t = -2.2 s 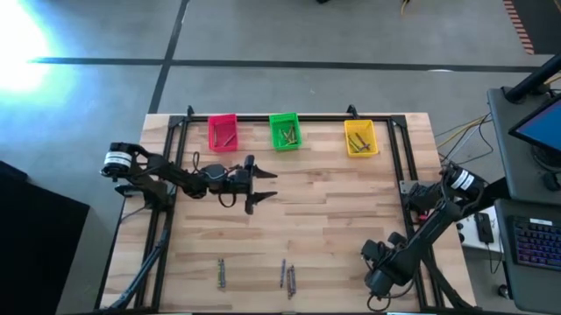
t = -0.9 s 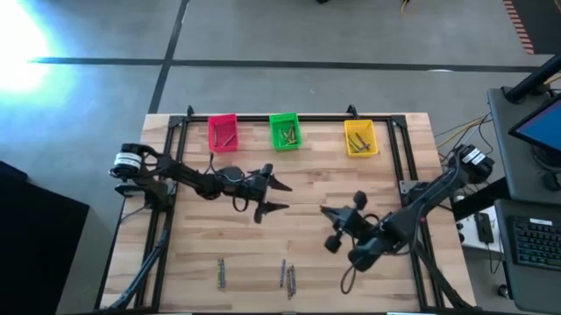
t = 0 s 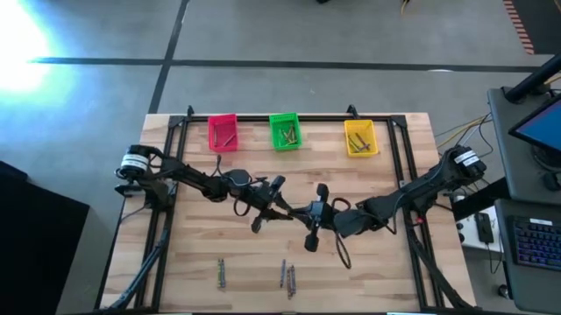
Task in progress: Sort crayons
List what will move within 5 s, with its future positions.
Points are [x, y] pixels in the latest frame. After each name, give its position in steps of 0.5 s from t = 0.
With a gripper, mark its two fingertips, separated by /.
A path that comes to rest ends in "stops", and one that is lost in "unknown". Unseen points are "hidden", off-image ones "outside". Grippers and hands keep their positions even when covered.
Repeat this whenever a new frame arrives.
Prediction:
tan crayon: [290, 213] [281, 157] hidden [224, 139] stops
robot's left gripper: [296, 213]/[293, 218] [284, 159]/[284, 159] [221, 127]/[224, 128] [238, 128]/[246, 135] [260, 179]/[261, 181] [258, 176]/[260, 191] [254, 193]/[255, 196] [253, 195]/[257, 206] [256, 200]/[258, 205] [261, 190]/[263, 195] [256, 218]/[257, 222]
robot's right gripper: [290, 210]/[290, 210] [307, 185]/[312, 179] [331, 175]/[340, 168] [334, 177]/[342, 169] [330, 197]/[331, 194] [329, 215]/[336, 204] [333, 227]/[334, 225] [331, 233]/[337, 221] [337, 231]/[341, 221] [329, 225]/[334, 216] [310, 241]/[313, 230]

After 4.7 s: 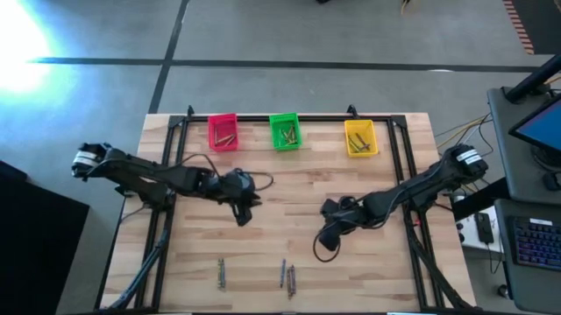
olive brown crayon: [220, 274] [220, 274] [220, 274] [220, 274] hidden hidden hidden hidden [231, 131] stops
robot's left gripper: [261, 198]/[262, 202] [237, 229]/[239, 232] [211, 254]/[220, 260] [212, 263]/[219, 268] [212, 262]/[212, 262] [218, 207]/[218, 207] [221, 127]/[222, 127] [224, 127]/[230, 131] [224, 201]/[229, 206] [208, 244]/[214, 249] [219, 262]/[224, 269]
robot's right gripper: [320, 230]/[326, 221] [304, 245]/[304, 233] [295, 227]/[297, 215] [304, 232]/[306, 220] [304, 230]/[307, 219] [297, 233]/[300, 222] [296, 233]/[300, 222] [296, 230]/[300, 219] [303, 228]/[308, 217] stops

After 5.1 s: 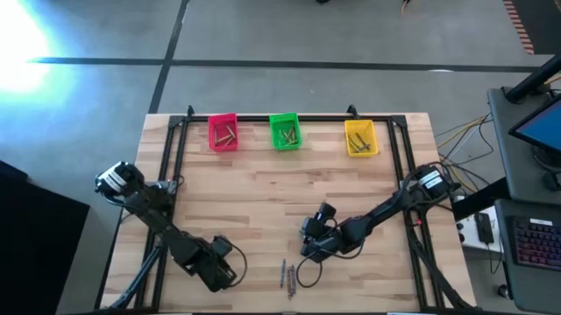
gray purple crayon: hidden hidden hidden hidden [238, 163] hidden hidden hidden hidden [228, 133] [228, 133]
robot's left gripper: [219, 264]/[225, 270] [222, 266]/[226, 272] [225, 258]/[225, 258] [229, 213]/[229, 213] [237, 175]/[237, 175] [232, 141]/[232, 141] [225, 126]/[227, 127] [228, 137]/[232, 139] [239, 190]/[242, 193] [261, 219]/[263, 224] [282, 238]/[284, 243]
robot's right gripper: [301, 230]/[306, 220] [302, 230]/[307, 220] [302, 231]/[307, 220] [296, 251]/[297, 238] [294, 243]/[297, 231] [293, 245]/[295, 233] [293, 245]/[296, 232] [298, 241]/[302, 229] [298, 236]/[302, 225] [288, 233]/[290, 219] [294, 237]/[297, 225]

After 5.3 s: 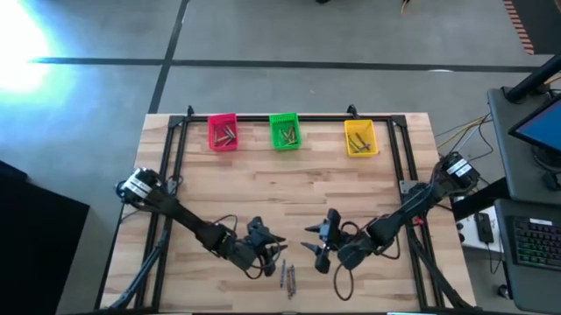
blue crayon: [283, 273] hidden hidden hidden hidden hidden hidden hidden hidden hidden [284, 226]
robot's left gripper: [286, 241]/[288, 245] [293, 254]/[295, 259] [295, 265]/[297, 270] [288, 261]/[291, 266] [282, 257]/[285, 262] [278, 257]/[281, 261] [278, 256]/[280, 261] [277, 270]/[276, 275] [274, 264]/[273, 268] [276, 256]/[276, 257] [281, 209]/[281, 209]
robot's right gripper: [302, 241]/[305, 229] [309, 244]/[313, 233] [322, 259]/[326, 247] [325, 268]/[329, 257] [329, 275]/[332, 263] [329, 275]/[332, 263] [329, 275]/[332, 263] [329, 275]/[333, 264] [329, 276]/[333, 264] [324, 265]/[329, 253] [326, 225]/[331, 215]

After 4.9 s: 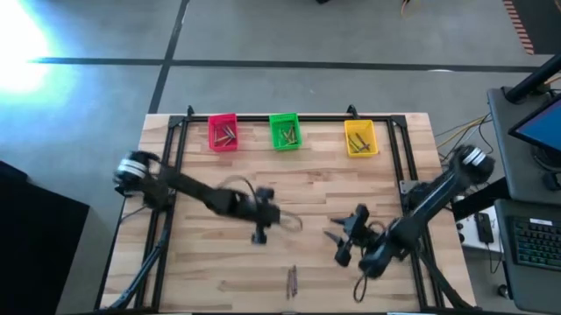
blue crayon: [284, 226] hidden hidden [292, 130] stops
reddish brown crayon: [292, 282] [292, 282] [292, 282] [292, 282] [292, 282] [292, 282] [292, 282] [294, 281] [297, 278] [299, 269] [292, 251]
dark purple crayon: [295, 279] [295, 279] [295, 279] [295, 279] [295, 279] [295, 279] [296, 279] [296, 279] [299, 276] [304, 263] [308, 245]
robot's left gripper: [278, 224]/[278, 224] [278, 150]/[278, 151] [279, 124]/[281, 126] [286, 135]/[290, 142] [278, 189]/[279, 198] [288, 216]/[288, 224] [301, 244]/[300, 252] [298, 272]/[294, 278] [296, 266]/[292, 271] [294, 259]/[293, 260] [292, 249]/[292, 249]
robot's right gripper: [326, 233]/[331, 223] [331, 200]/[334, 193] [325, 201]/[329, 196] [328, 190]/[333, 184] [326, 193]/[330, 187] [323, 212]/[325, 207] [326, 235]/[328, 230] stops

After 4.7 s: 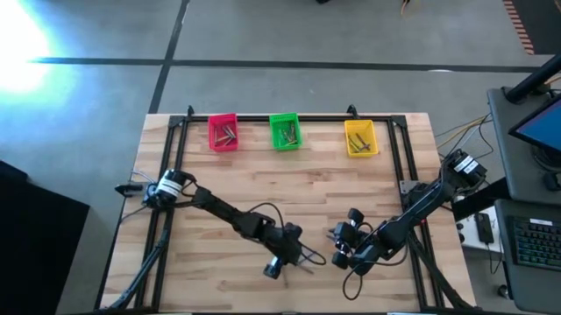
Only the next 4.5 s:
reddish brown crayon: [300, 267] [287, 240] [275, 204] [277, 191] [281, 176] [284, 157] [288, 138] [290, 132] stops
dark purple crayon: [305, 257] [309, 237] [326, 217] [337, 202] [344, 192] [350, 184] [355, 177] [358, 172] [360, 169] [361, 167]
robot's left gripper: [294, 259]/[294, 259] [285, 238]/[285, 238] [269, 201]/[269, 201] [272, 191]/[272, 191] [271, 170]/[271, 170] [270, 138]/[270, 138] [281, 130]/[284, 133] [283, 134]/[289, 140] [274, 183]/[276, 191] [270, 205]/[270, 214]
robot's right gripper: [328, 236]/[329, 232] [328, 236]/[329, 232] [326, 233]/[327, 230] [336, 221]/[338, 219] [351, 202]/[352, 202] [364, 192]/[364, 192] [359, 194]/[359, 194] [359, 195]/[359, 195] [356, 192]/[359, 189] [362, 177]/[370, 171]

